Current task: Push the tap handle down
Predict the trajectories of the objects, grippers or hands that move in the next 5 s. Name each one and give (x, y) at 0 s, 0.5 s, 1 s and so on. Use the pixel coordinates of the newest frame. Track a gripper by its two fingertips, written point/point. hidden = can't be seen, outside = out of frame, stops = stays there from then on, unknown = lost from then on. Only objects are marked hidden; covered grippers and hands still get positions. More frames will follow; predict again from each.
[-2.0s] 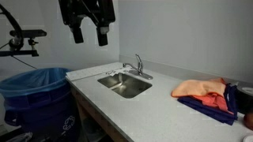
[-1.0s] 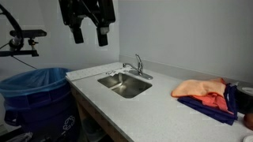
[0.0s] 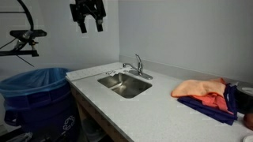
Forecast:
gripper: (101, 31)/(86, 33) (109, 29)/(98, 31) (124, 30)/(115, 34) (126, 31)/(117, 34) (130, 35)/(121, 38) (137, 46)/(127, 47) (139, 53)/(129, 53) (139, 51)/(130, 51) (138, 52)/(130, 52) (138, 54)/(130, 54) (137, 58)/(129, 58)

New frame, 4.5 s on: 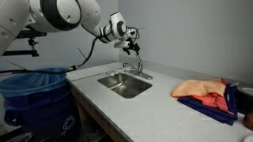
gripper: (138, 54)/(130, 54) (137, 57)/(129, 57) (136, 61)/(128, 61) (136, 63)/(128, 62) (137, 62)/(129, 61) (140, 57)/(132, 57) (139, 52)/(131, 52) (135, 48)/(126, 48) (126, 46)/(117, 46) (121, 50)/(111, 50) (123, 50)/(113, 49)

